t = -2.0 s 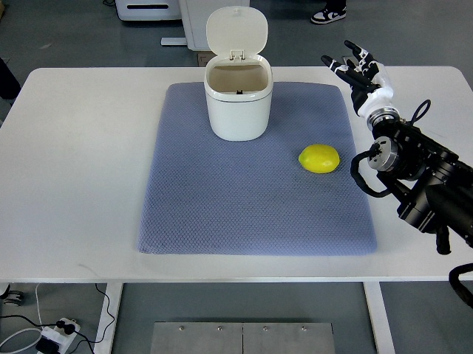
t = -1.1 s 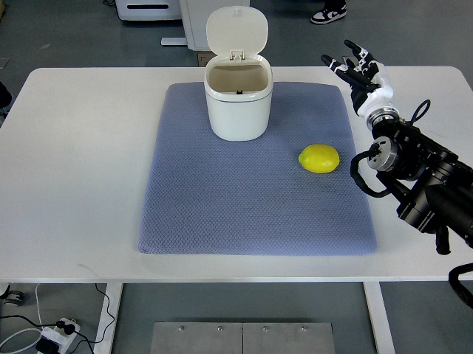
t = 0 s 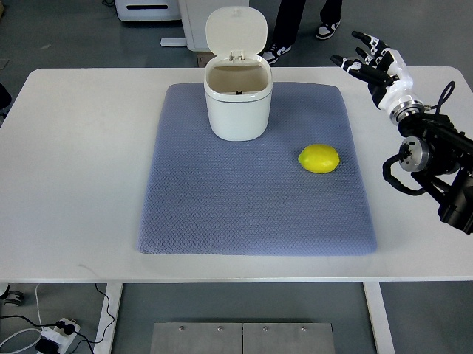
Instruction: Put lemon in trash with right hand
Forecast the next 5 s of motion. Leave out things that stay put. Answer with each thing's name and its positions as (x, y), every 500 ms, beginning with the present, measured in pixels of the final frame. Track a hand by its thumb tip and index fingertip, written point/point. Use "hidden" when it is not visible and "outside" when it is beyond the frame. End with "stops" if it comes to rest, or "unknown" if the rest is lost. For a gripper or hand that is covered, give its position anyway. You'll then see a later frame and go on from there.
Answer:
yellow lemon: (319, 159) (319, 159) (319, 159) (319, 159) (319, 159) (319, 159) (319, 159) (319, 159) (317, 157) (329, 135) (339, 87)
black and white robot hand: (331, 58)/(353, 33) (327, 107)/(338, 69) (330, 152)/(331, 113) (333, 166)/(330, 127) (330, 171)/(327, 133) (328, 176)/(324, 139) (325, 177)/(321, 142) (325, 173)/(321, 143) (324, 171)/(318, 141) (335, 150)/(330, 119) (345, 105)/(343, 70)

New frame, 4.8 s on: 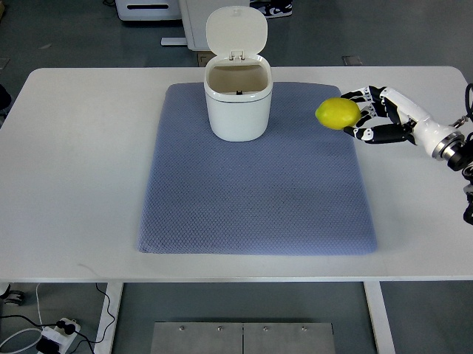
yellow lemon: (338, 114) (340, 58) (313, 45) (269, 44) (248, 48) (228, 52) (227, 67) (226, 83) (225, 95) hidden hidden
black and white robot hand: (344, 130)/(341, 97) (345, 77)/(345, 40) (319, 64)/(318, 26) (276, 61)/(273, 26) (255, 62)/(253, 30) (233, 63)/(233, 33) (235, 65)/(236, 33) (238, 66)/(239, 33) (243, 68)/(246, 33) (269, 74)/(271, 34) (321, 77)/(328, 39)

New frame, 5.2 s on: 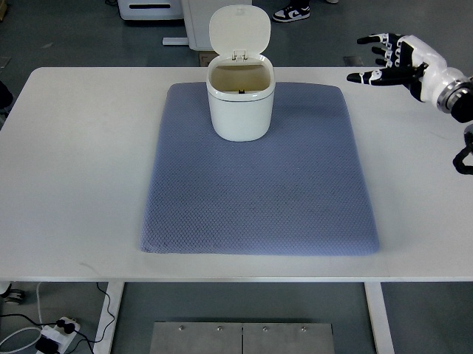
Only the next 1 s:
black and white robot hand: (347, 77)/(358, 42) (363, 66)/(378, 43) (380, 63)/(397, 53)

